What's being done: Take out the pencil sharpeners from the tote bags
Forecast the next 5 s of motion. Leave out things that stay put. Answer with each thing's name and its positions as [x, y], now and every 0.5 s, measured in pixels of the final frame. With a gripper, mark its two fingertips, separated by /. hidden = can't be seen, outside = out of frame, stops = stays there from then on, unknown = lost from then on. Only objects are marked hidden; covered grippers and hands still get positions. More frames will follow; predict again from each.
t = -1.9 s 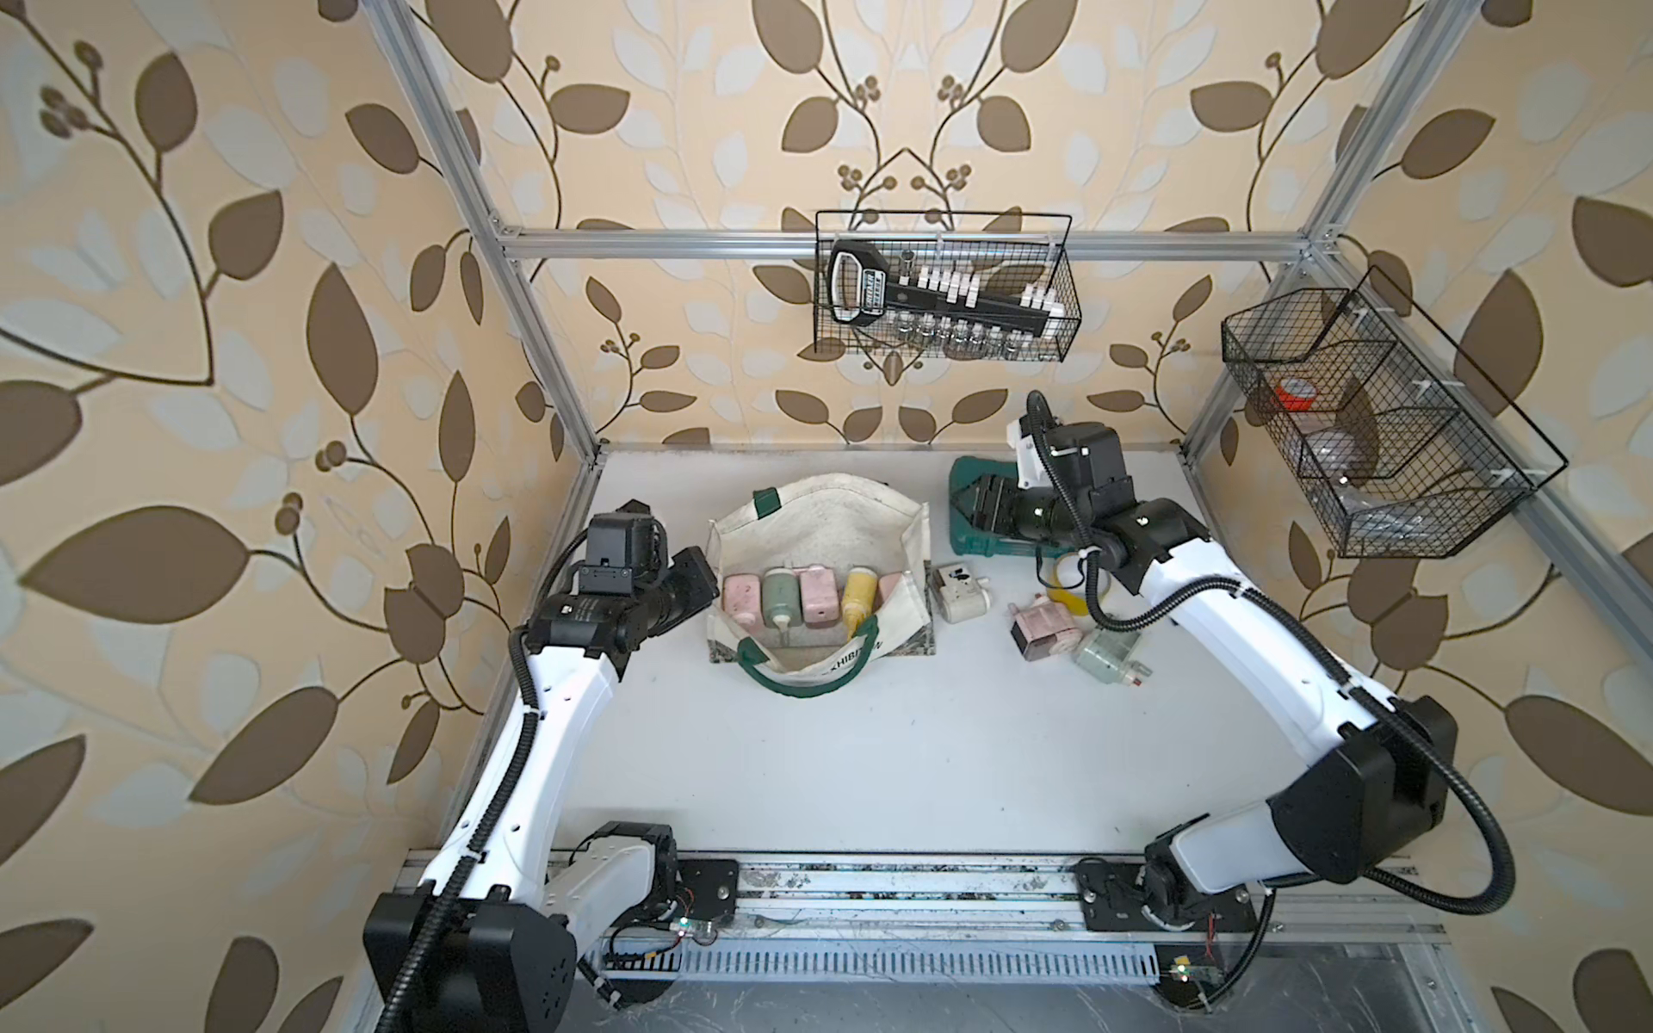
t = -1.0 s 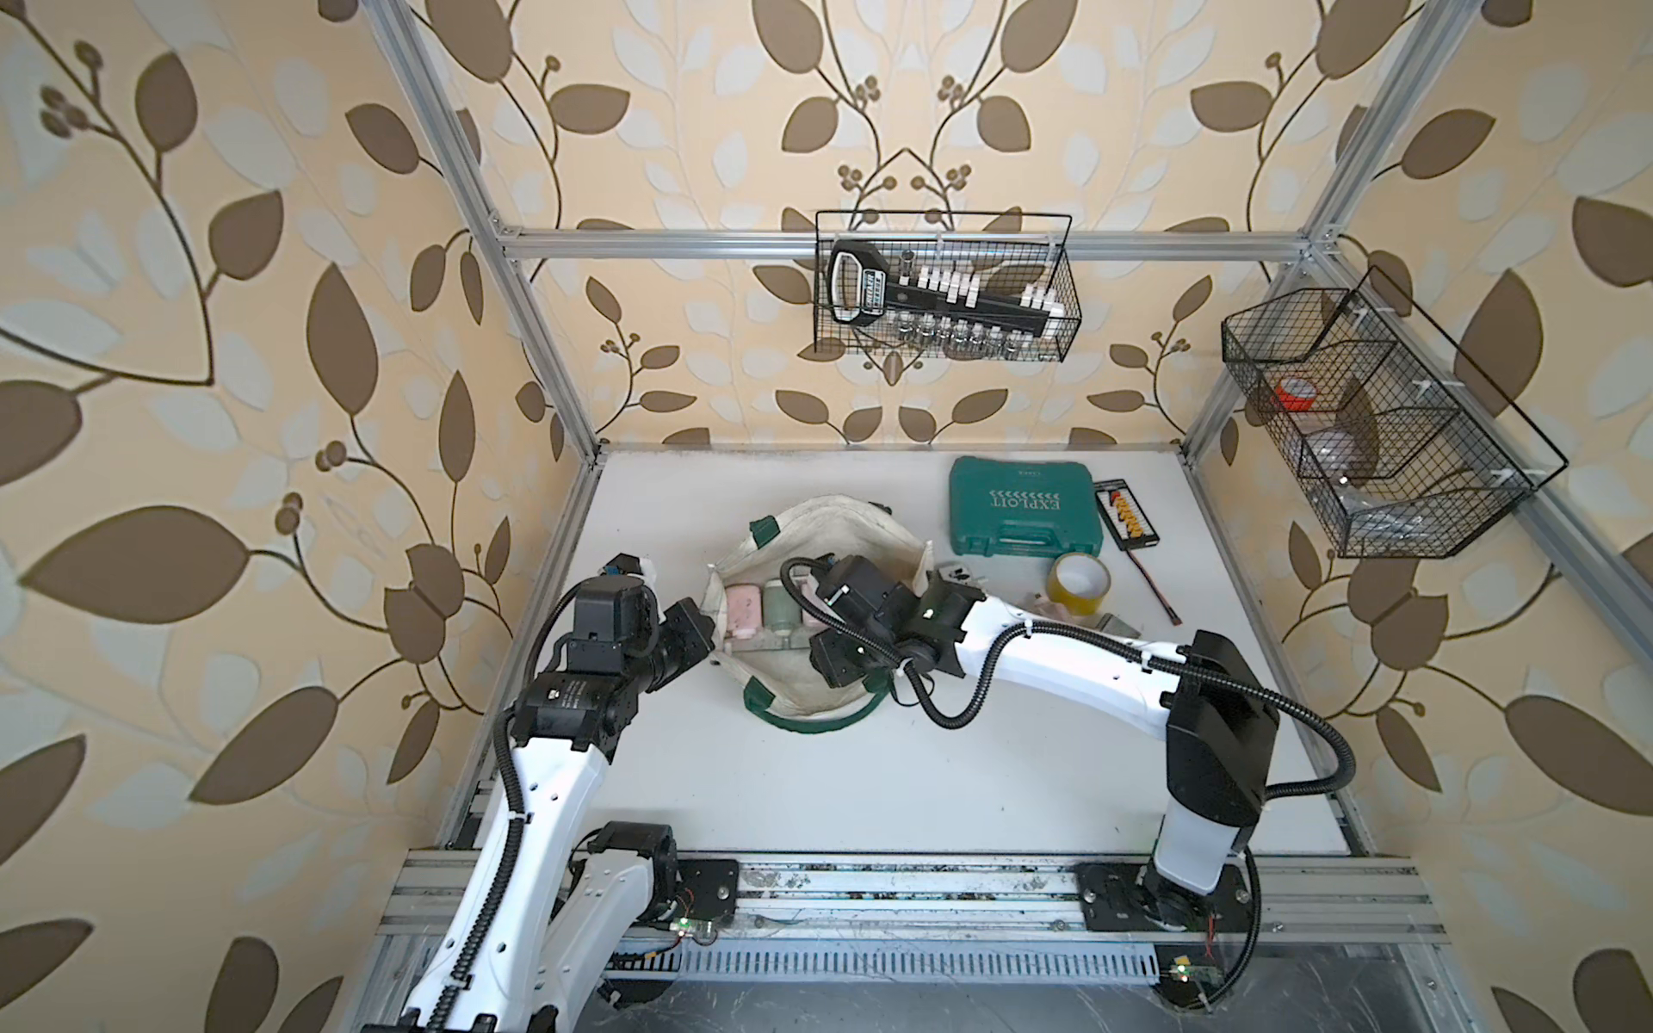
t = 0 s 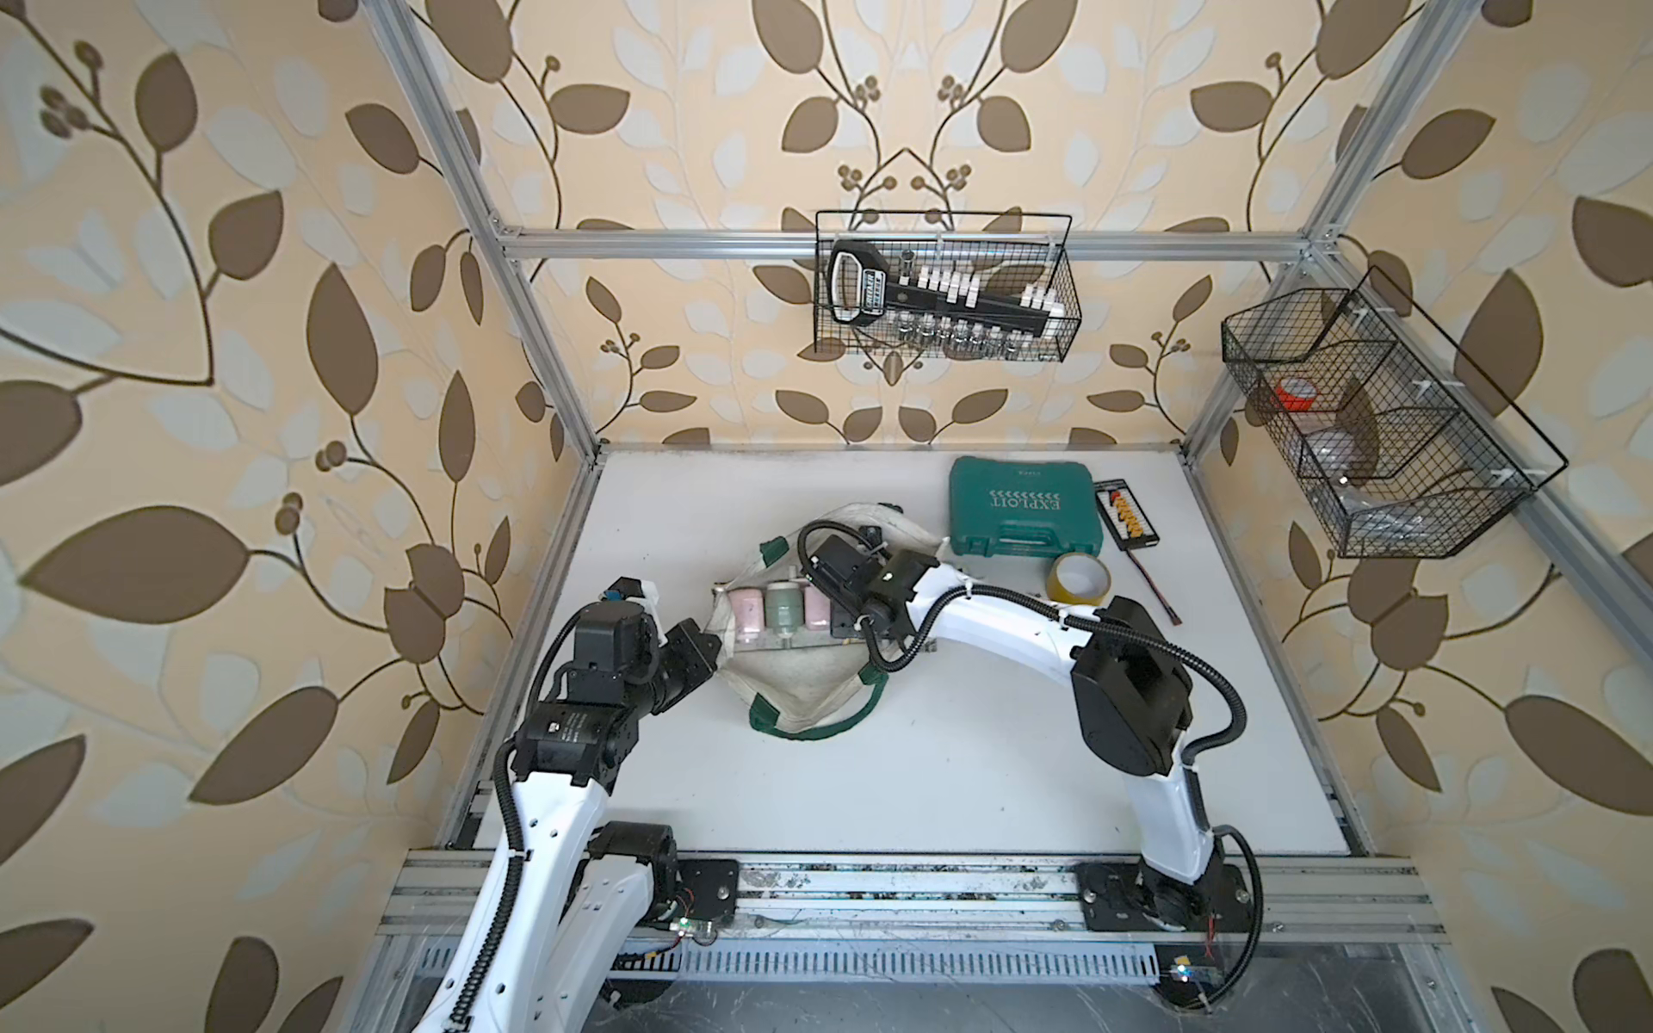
yellow pencil sharpener: hidden hidden hidden hidden hidden hidden [824, 625] [818, 638] [819, 660] [832, 668] [833, 669]
robot's left gripper: [716, 643]/[717, 642] [717, 643]/[718, 642] [718, 641]/[719, 640] [719, 640]/[720, 640] [721, 639]/[722, 638] [724, 619]/[725, 618] [728, 609]/[729, 608] [738, 609]/[739, 609] [737, 612]/[738, 612] [755, 655]/[757, 654] [756, 656]/[757, 655]
robot's right gripper: [846, 616]/[886, 617] [848, 606]/[890, 609] [846, 613]/[889, 617] [849, 614]/[882, 617] [851, 610]/[882, 611] [827, 568]/[858, 567] [836, 541]/[861, 544] [788, 570]/[829, 561] [810, 646]/[856, 613] [849, 693]/[899, 669] [812, 666]/[861, 657]

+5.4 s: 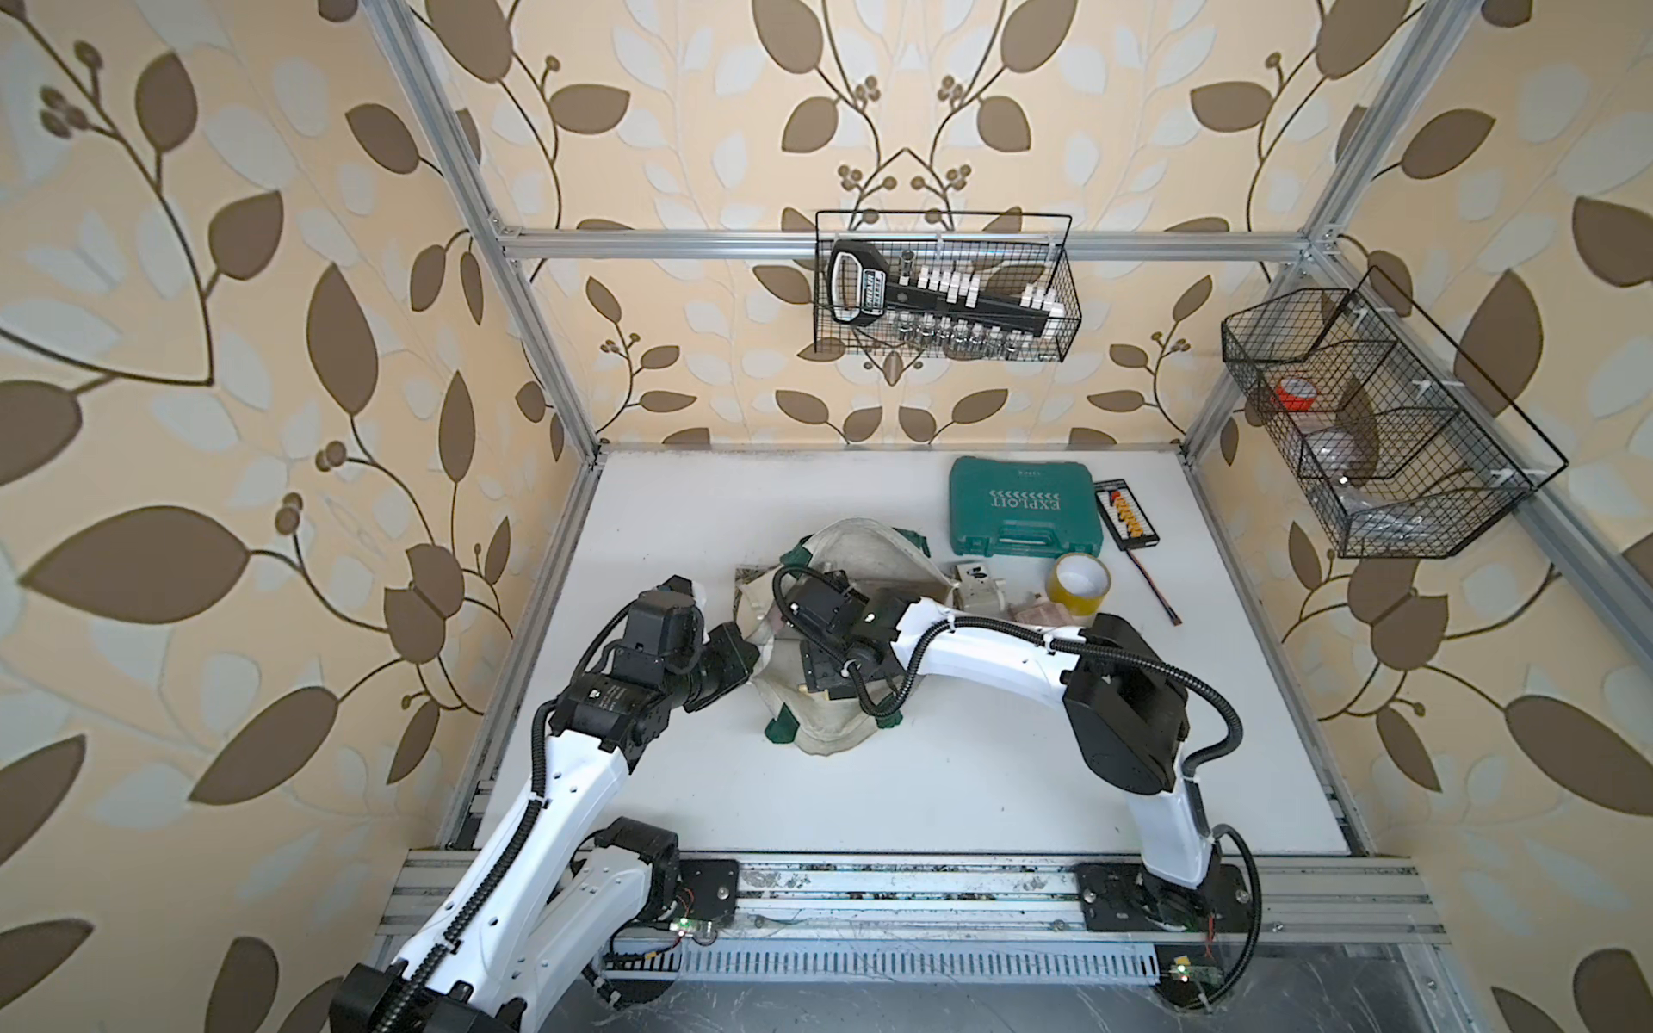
cream tote bag with green handles: [837, 633] [837, 630] [838, 622] [840, 592] [841, 581] [842, 576] [842, 576] [842, 576] [842, 576] [842, 584] [842, 598]
yellow pencil sharpener: [832, 669] [830, 667] [827, 651] [845, 565] [936, 578] [998, 640] [1001, 703] stops
robot's left gripper: [754, 652]/[755, 652] [753, 651]/[754, 650] [755, 642]/[756, 641] [753, 590]/[755, 590] [734, 568]/[735, 567] [737, 568]/[738, 567] [741, 567]/[741, 566] [741, 566]/[741, 566] [741, 566]/[741, 565] [739, 585]/[740, 584] [744, 611]/[744, 610]
robot's right gripper: [816, 671]/[866, 662] [830, 681]/[866, 673] [828, 672]/[865, 663] [846, 568]/[888, 562] [946, 576]/[987, 576] [1007, 663]/[1046, 668] [987, 725]/[1025, 727] [979, 719]/[1017, 722] [965, 699]/[1021, 702] [917, 575]/[959, 574] [807, 605]/[841, 598]

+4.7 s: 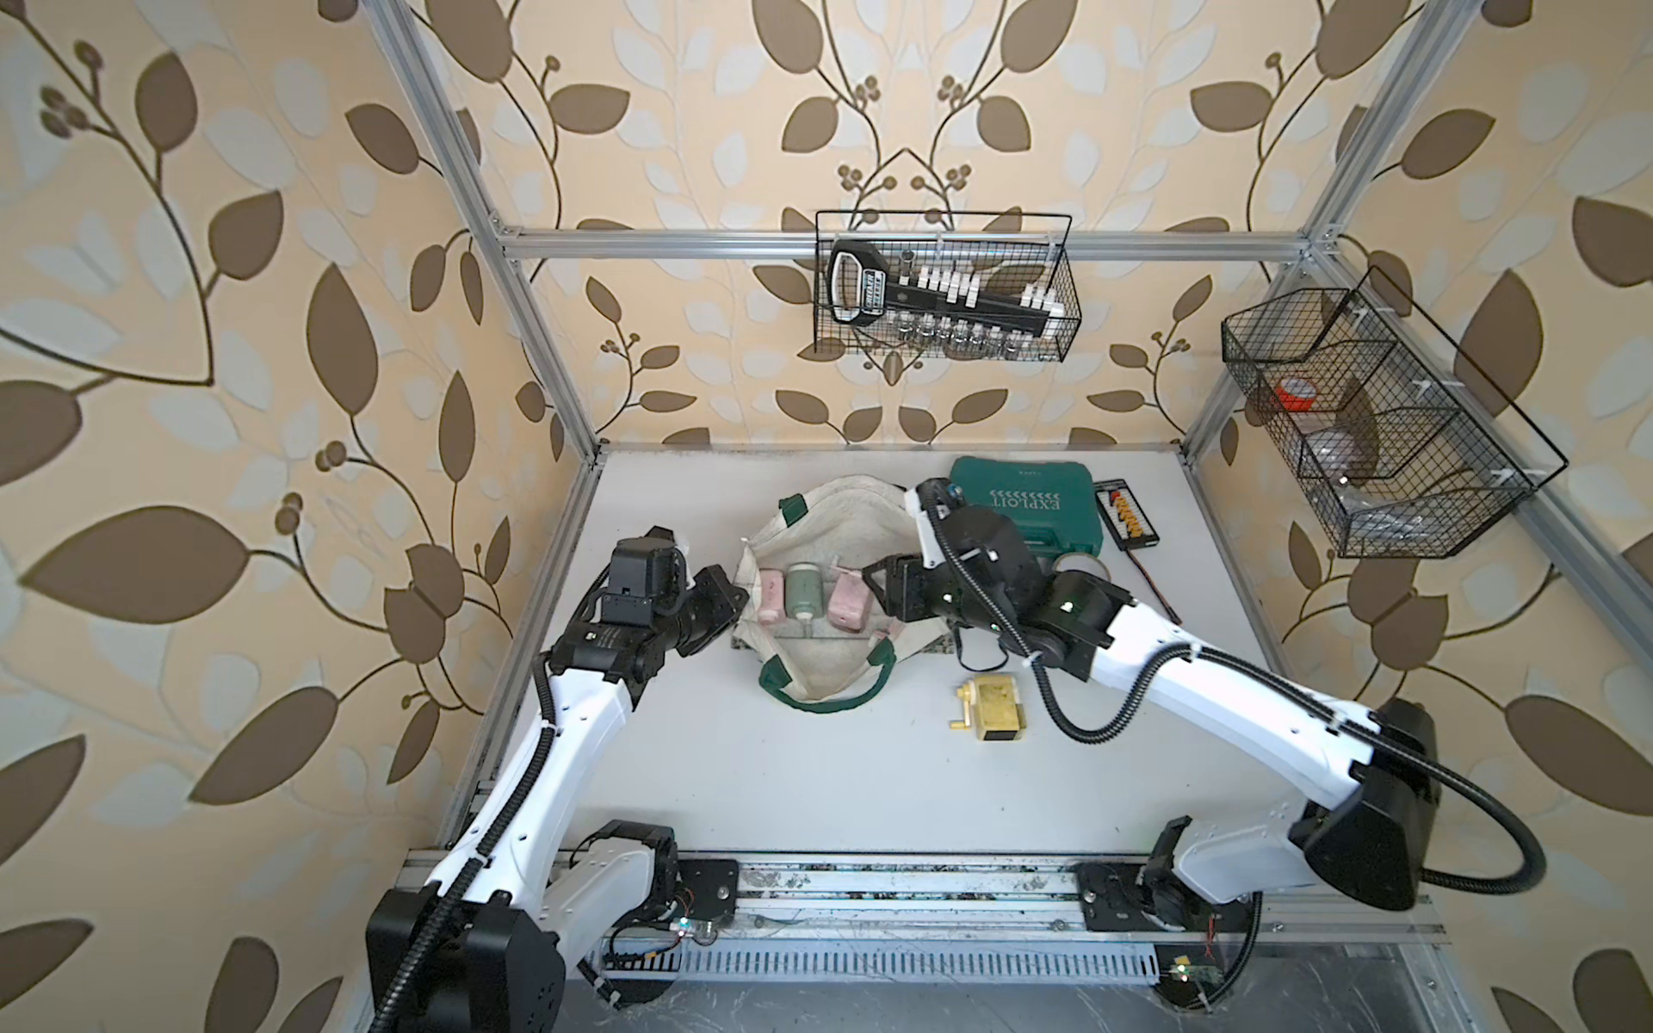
pink pencil sharpener: [850, 599] [845, 599] [854, 604] hidden hidden hidden hidden hidden hidden hidden [916, 540]
robot's left gripper: [743, 596]/[744, 595] [745, 618]/[746, 617] [769, 634]/[769, 633] [767, 631]/[768, 631] [766, 631]/[767, 630] [766, 631]/[767, 630] [767, 632]/[768, 631] [767, 633]/[768, 632] [767, 633]/[768, 632] [768, 619]/[769, 618] [761, 564]/[762, 564]
robot's right gripper: [863, 576]/[897, 571] [821, 623]/[857, 615] [865, 631]/[909, 626] [842, 620]/[899, 622] [839, 615]/[902, 620] [838, 605]/[895, 614] [838, 603]/[888, 612] [849, 609]/[880, 615] [847, 609]/[879, 614] [836, 580]/[868, 583] [917, 517]/[941, 525]

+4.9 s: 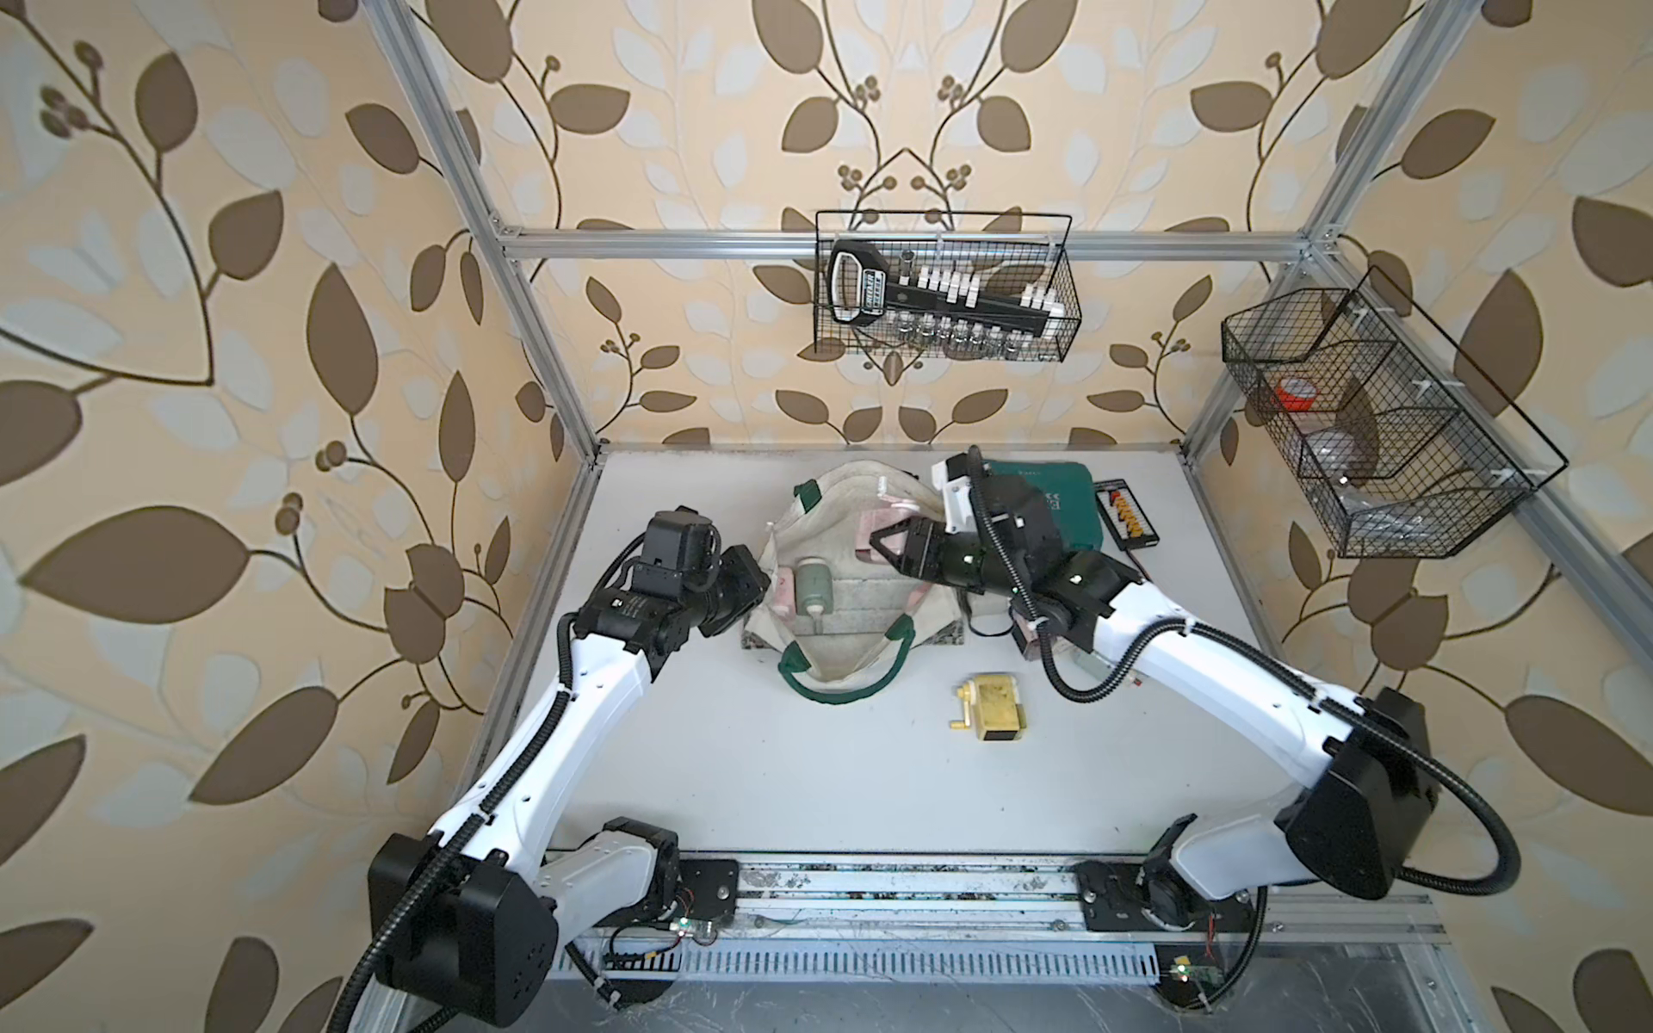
cream tote bag with green handles: [852, 578] [852, 566] [843, 561] [805, 553] stops
pink pencil sharpener: [883, 532] [1006, 561] [991, 636] [924, 695] [900, 710] [891, 712] [881, 715] [893, 713] [898, 713] [884, 710] [883, 708]
green pencil sharpener: [814, 586] [814, 588] [806, 581] [771, 575] stops
pink pencil sharpener: [780, 591] [778, 589] [768, 579] [732, 572] stops
pink pencil sharpener: [917, 597] hidden hidden [850, 576] stops
robot's left gripper: [766, 580]/[767, 579] [756, 557]/[757, 556] [737, 548]/[738, 547] [683, 537]/[683, 536] [691, 544]/[691, 543] stops
robot's right gripper: [876, 538]/[901, 545] [1024, 535]/[1049, 547] [992, 646]/[1017, 657] [907, 702]/[933, 707] [874, 724]/[899, 729] [868, 724]/[899, 731] [872, 722]/[906, 728] [875, 715]/[920, 719] [873, 715]/[928, 715] [854, 725]/[909, 721] [877, 682]/[932, 681]

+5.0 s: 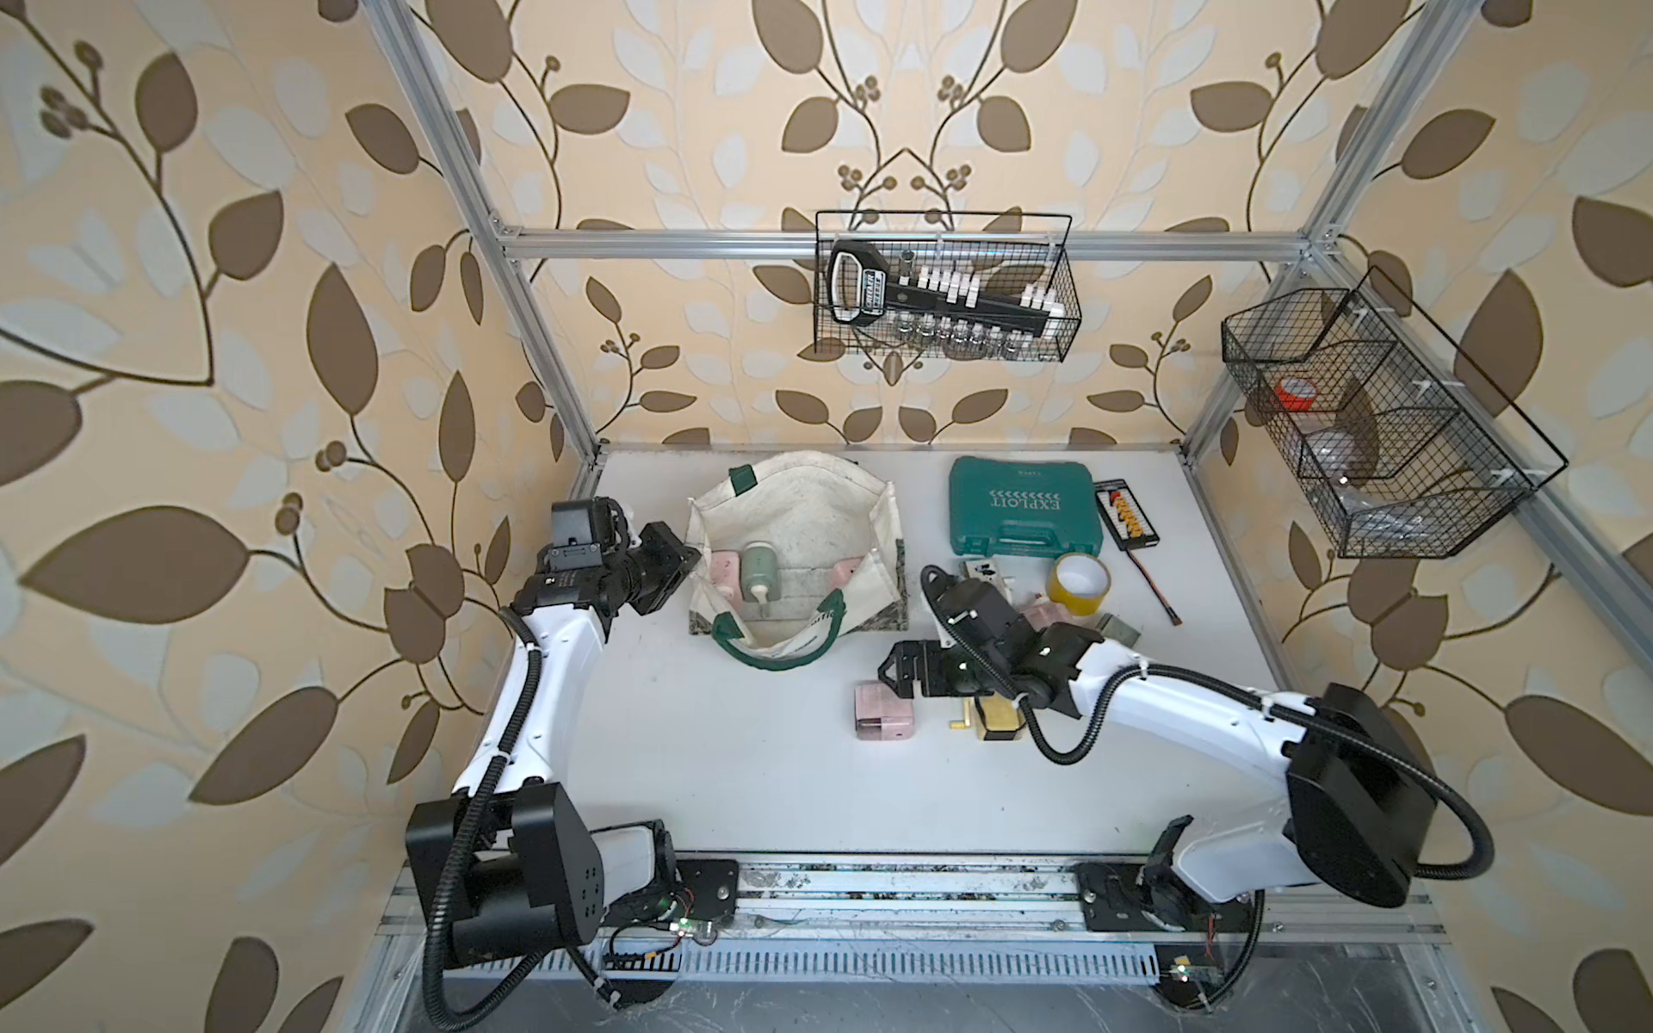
cream tote bag with green handles: [796, 555] [796, 571] [796, 586] [806, 594] [821, 590] [837, 586] stops
green pencil sharpener: [759, 573] [759, 576] [759, 578] [770, 578] [784, 577] [798, 576] [806, 576] stops
pink pencil sharpener: [723, 573] [722, 577] [721, 581] [733, 581] [748, 581] [762, 581] [768, 582] stops
pink pencil sharpener: [850, 573] [842, 588] [834, 602] hidden hidden hidden hidden hidden hidden hidden [878, 599]
robot's left gripper: [698, 555]/[698, 554] [702, 597]/[702, 596] [705, 605]/[705, 605] [715, 612]/[716, 611] [724, 617]/[725, 616] stops
robot's right gripper: [881, 674]/[936, 673] [841, 528]/[887, 524] [755, 577]/[796, 571] [827, 616]/[879, 609] [856, 595]/[920, 591] [869, 587]/[930, 589] [873, 568]/[928, 595] [886, 565]/[936, 597] [900, 575]/[934, 596] [885, 573]/[921, 585] [848, 557]/[887, 563]

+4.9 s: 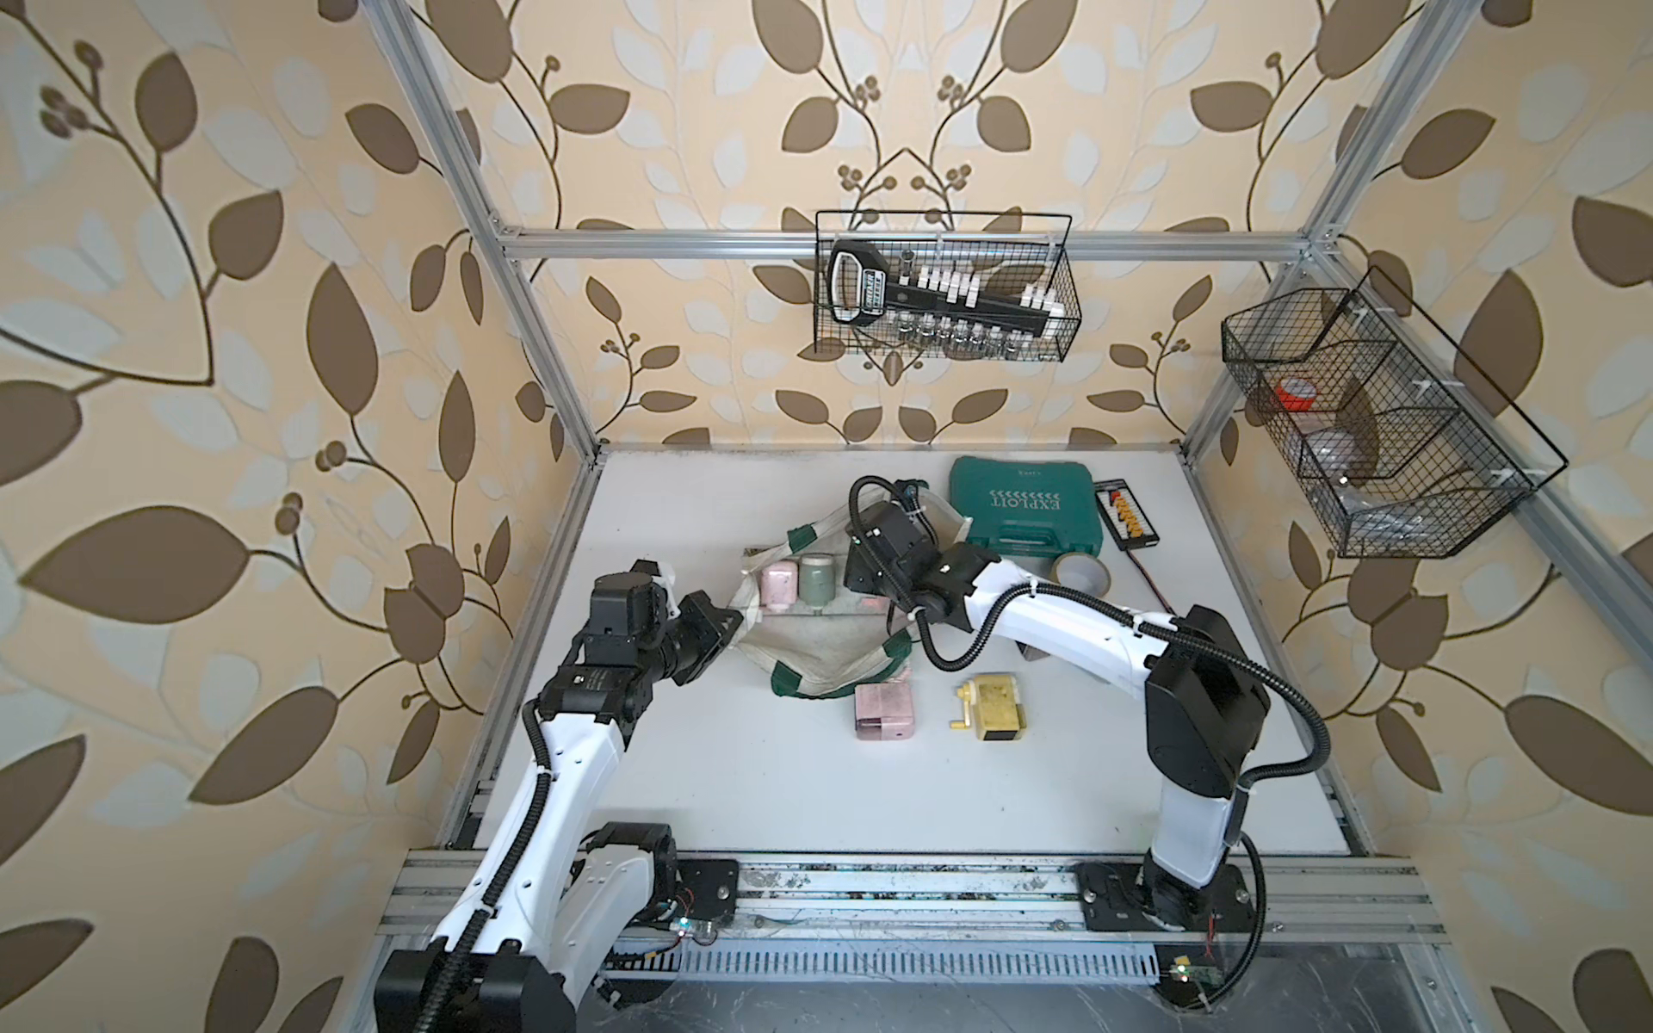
cream tote bag with green handles: [847, 591] [849, 591] [848, 590] [845, 586] [839, 575] [839, 567] [833, 545] [828, 522] stops
green pencil sharpener: [816, 581] [816, 581] [815, 582] [814, 584] hidden [831, 547] [857, 507] [870, 524] [835, 635] [793, 693] [772, 702]
pink pencil sharpener: [777, 586] [777, 586] [776, 586] [773, 585] [769, 583] [767, 577] [765, 563] [765, 539] stops
robot's left gripper: [737, 617]/[738, 616] [741, 617]/[742, 616] [740, 615]/[741, 614] [740, 614]/[741, 613] [740, 612]/[741, 611] [742, 590]/[743, 589] [734, 542]/[735, 541] [727, 502]/[727, 501] [728, 488]/[729, 487] [735, 495]/[735, 494] [738, 504]/[739, 503]
robot's right gripper: [851, 557]/[889, 564] [866, 581]/[909, 584] [805, 587]/[847, 585] [795, 586]/[833, 585] [792, 577]/[823, 578] [811, 549]/[843, 550] [846, 507]/[872, 515] [867, 506]/[887, 514] [837, 653]/[859, 650] [789, 715]/[813, 711] [763, 711]/[788, 709]

